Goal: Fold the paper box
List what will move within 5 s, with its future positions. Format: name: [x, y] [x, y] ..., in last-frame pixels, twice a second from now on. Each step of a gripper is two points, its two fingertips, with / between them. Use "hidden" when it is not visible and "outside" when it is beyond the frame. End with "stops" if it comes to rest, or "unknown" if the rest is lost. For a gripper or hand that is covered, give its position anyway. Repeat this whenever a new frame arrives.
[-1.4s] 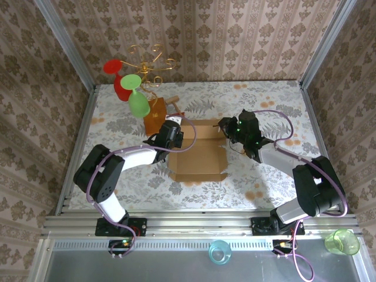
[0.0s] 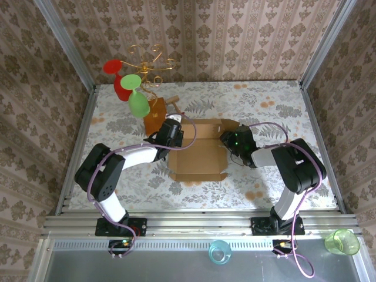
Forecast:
robot's right gripper: [222, 136]/[227, 141] [222, 136]/[228, 142] [218, 136]/[223, 140] [214, 134]/[218, 136] [212, 133]/[215, 136] [223, 136]/[227, 138] [250, 125]/[253, 128] [235, 121]/[237, 122] [231, 131]/[233, 132] [229, 130]/[231, 131] [225, 133]/[227, 134]

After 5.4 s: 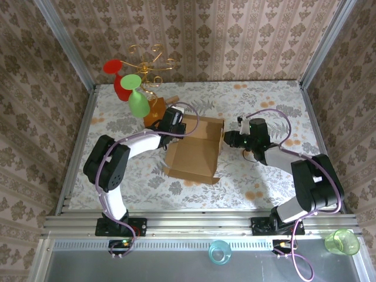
brown cardboard box: [195, 149] [194, 150] [194, 150] [194, 150] [197, 147] [200, 143] stops
robot's right gripper: [223, 135]/[225, 135] [222, 136]/[225, 136] [220, 137]/[224, 136] [219, 138]/[224, 137] [219, 134]/[225, 133] [218, 131]/[225, 130] [224, 132]/[234, 132] [227, 146]/[234, 148] [227, 145]/[233, 147] [227, 146]/[232, 148] [232, 140]/[238, 141]

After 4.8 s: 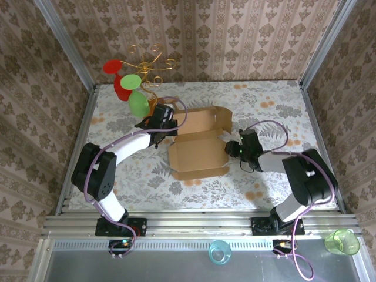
robot's left gripper: [172, 126]/[173, 126] [174, 125]/[174, 125] [174, 125]/[175, 125] [175, 126]/[175, 126] [176, 125]/[176, 125] [178, 129]/[178, 129] stops
robot's right gripper: [227, 146]/[232, 148] [246, 127]/[252, 129] [234, 115]/[238, 117] [228, 120]/[231, 120] [223, 124]/[226, 124] [221, 131]/[224, 131] [219, 132]/[224, 132] [217, 132]/[224, 131] [216, 131]/[223, 129] [217, 129]/[224, 128] [221, 128]/[223, 127]

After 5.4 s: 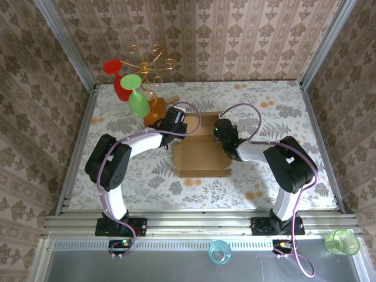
robot's left gripper: [180, 127]/[180, 127] [180, 127]/[181, 128] [181, 128]/[181, 128] [170, 134]/[178, 134] [172, 130]/[183, 131] [174, 122]/[183, 124] [181, 124]/[181, 124] [179, 131]/[179, 131] stops
robot's right gripper: [223, 126]/[224, 126] [225, 128]/[226, 128] [226, 130]/[226, 130] [227, 130]/[227, 130] [227, 128]/[227, 128] [226, 128]/[227, 128] [225, 127]/[225, 127] [223, 132]/[228, 132] [227, 132]/[237, 132] [221, 129]/[232, 128] [218, 126]/[229, 126]

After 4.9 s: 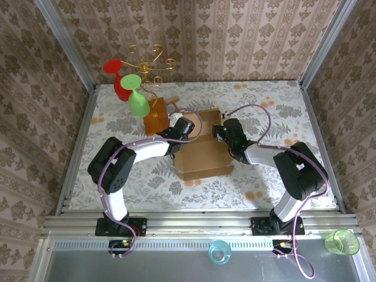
brown cardboard box: [203, 144] [203, 145] [203, 146] [203, 147] [203, 147] [204, 149] [205, 149] [205, 150] [205, 150] [207, 151] [209, 153]
robot's left gripper: [176, 132]/[176, 132] [177, 132]/[177, 132] [179, 132]/[179, 132] [179, 132]/[179, 132] [179, 133]/[180, 133] [168, 124]/[181, 123] [168, 125]/[178, 122] [171, 123]/[180, 119] [178, 122]/[180, 121] [173, 120]/[180, 116] [178, 125]/[184, 122]
robot's right gripper: [217, 125]/[227, 125] [223, 119]/[231, 127] [211, 116]/[215, 126] [209, 112]/[212, 121] [209, 113]/[210, 117] [210, 114]/[211, 117] [211, 115]/[211, 117] [211, 115]/[211, 117] [211, 116]/[212, 118] stops

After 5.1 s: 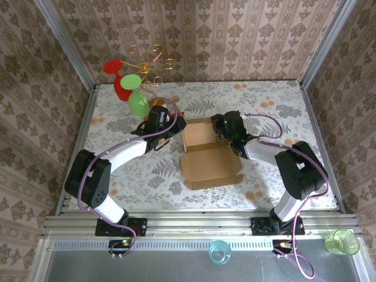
brown cardboard box: [209, 153] [212, 152] [215, 151] [217, 148] [218, 146] [218, 146] [218, 146] [218, 146] [216, 145] [218, 136] [226, 127]
robot's left gripper: [180, 124]/[184, 122] [180, 125]/[185, 121] [169, 124]/[178, 120] [175, 136]/[184, 133] [178, 140]/[188, 138] [177, 129]/[190, 131] [181, 119]/[194, 123] [181, 124]/[193, 127] [181, 127]/[193, 130] [181, 128]/[193, 131] [177, 129]/[190, 131]
robot's right gripper: [212, 118]/[213, 118] [213, 118]/[213, 118] [216, 118]/[216, 119] [215, 105]/[223, 116] [229, 111]/[239, 121] [239, 150]/[248, 159] [240, 164]/[247, 174] [240, 167]/[244, 173] [240, 166]/[242, 170] [244, 151]/[244, 151] [266, 130]/[266, 130]

